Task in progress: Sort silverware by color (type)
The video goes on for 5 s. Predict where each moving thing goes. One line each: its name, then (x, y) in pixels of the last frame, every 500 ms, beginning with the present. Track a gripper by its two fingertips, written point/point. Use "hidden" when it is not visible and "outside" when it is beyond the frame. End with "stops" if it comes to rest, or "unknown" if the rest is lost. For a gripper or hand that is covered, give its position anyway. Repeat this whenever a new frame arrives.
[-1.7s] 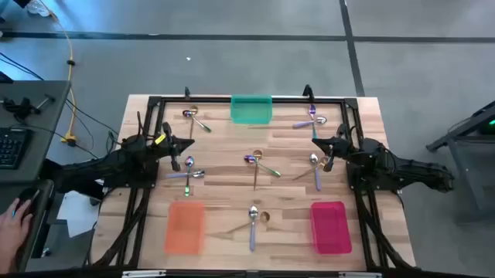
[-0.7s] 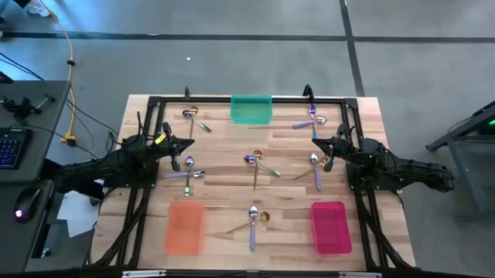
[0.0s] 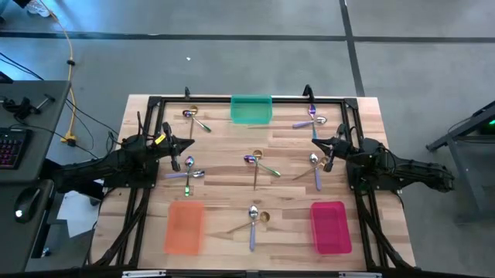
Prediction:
gold long-handled spoon: (312, 168) (312, 168) (312, 168) (312, 168) (312, 168) (312, 168) (311, 170) (311, 173) (300, 171) hidden hidden
robot's right gripper: (312, 141)/(312, 141) (318, 135)/(318, 135) (307, 140)/(308, 139) (293, 150)/(296, 145) (288, 164)/(291, 158) (310, 172)/(311, 166) (308, 174)/(309, 167) (308, 172)/(309, 171) (300, 167)/(300, 167) (295, 184)/(295, 184) (323, 224)/(323, 224)

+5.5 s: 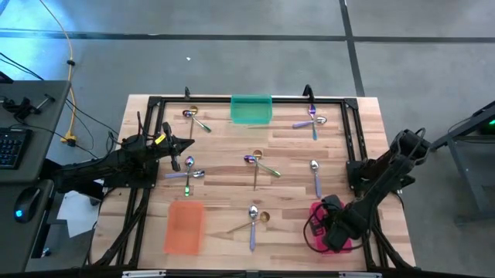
robot's left gripper: (195, 141)/(195, 141) (195, 141)/(195, 141) (195, 141)/(195, 141) (195, 141)/(195, 141) (195, 141)/(195, 141) (195, 141)/(195, 141) (195, 141)/(195, 141) (195, 143)/(195, 143) (202, 160)/(202, 160) (209, 161)/(209, 161) (213, 155)/(213, 155)
robot's right gripper: (327, 222)/(327, 222) (326, 223)/(326, 223) (328, 227)/(328, 227) (328, 229)/(330, 227) (319, 226)/(319, 225) (285, 210)/(285, 210) (260, 185)/(260, 185) (258, 164)/(258, 164) (258, 150)/(258, 150) (260, 150)/(260, 150) (265, 157)/(266, 154)

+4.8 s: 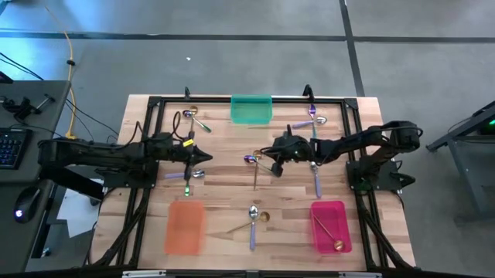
iridescent spoon with green handle: (261, 165) (261, 165) (261, 165) (261, 164) (260, 158) (256, 114) (252, 102) (252, 110) stops
robot's right gripper: (264, 154)/(264, 153) (262, 159)/(265, 154) (260, 163)/(264, 158) (258, 164)/(260, 161) (257, 155)/(257, 155) (253, 112)/(253, 112) (250, 102)/(250, 102) (249, 108)/(249, 108) (247, 108)/(248, 106) (242, 114)/(242, 114) (255, 123)/(255, 123)

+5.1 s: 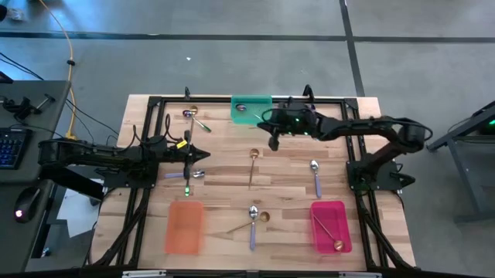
robot's left gripper: (211, 155)/(211, 155) (211, 155)/(211, 155) (211, 149)/(211, 149) (210, 138)/(210, 138) (226, 134)/(226, 134) (240, 143)/(240, 143) (237, 141)/(237, 141) (238, 138)/(238, 138) (221, 152)/(221, 153) (212, 159)/(213, 162) (207, 171)/(207, 174)
robot's right gripper: (258, 125)/(258, 125) (276, 125)/(276, 125) (280, 127)/(280, 127) (283, 124)/(283, 124) (275, 127)/(275, 127) (268, 133)/(268, 133) (289, 129)/(289, 129) (290, 130)/(290, 130) (290, 129)/(290, 129) (287, 125)/(287, 125) (282, 131)/(282, 131)

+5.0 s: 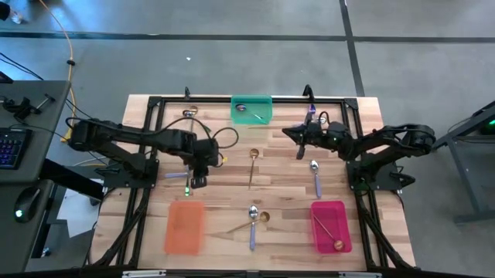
silver spoon with lavender handle: (186, 175) (186, 175) (186, 175) (186, 174) (186, 174) (188, 173) (191, 173) (191, 204) (189, 230) (182, 228) (183, 228)
robot's left gripper: (207, 171)/(207, 174) (199, 173)/(200, 179) (195, 174)/(196, 180) (190, 170)/(190, 175) (192, 170)/(192, 173) (192, 172)/(192, 172) (196, 172)/(196, 172) (201, 208)/(201, 209) (198, 221)/(198, 221) (185, 221)/(185, 221) (185, 219)/(187, 222)

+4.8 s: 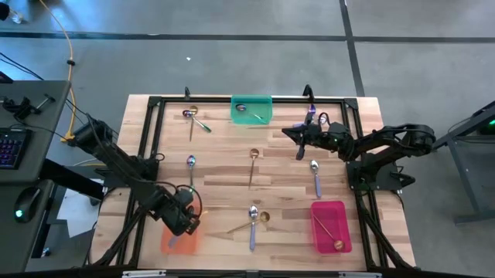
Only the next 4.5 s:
silver spoon with lavender handle: (310, 123) (310, 123) hidden hidden (310, 124) (310, 126) (308, 128) (295, 131) (269, 134) (243, 137)
robot's left gripper: (185, 219)/(186, 220) (194, 209)/(195, 210) (219, 177)/(219, 177) (221, 148)/(221, 148) (219, 138)/(219, 138) (218, 136)/(218, 136) (218, 135)/(218, 135) (218, 136)/(218, 136) (225, 138)/(225, 143) (236, 134)/(235, 143)
robot's right gripper: (282, 130)/(282, 130) (284, 123)/(284, 123) (275, 123)/(275, 123) (295, 123)/(297, 119) (303, 124)/(306, 117) (305, 129)/(307, 124) (305, 128)/(305, 128) (292, 127)/(292, 127) (247, 132)/(247, 131) (237, 136)/(237, 136)

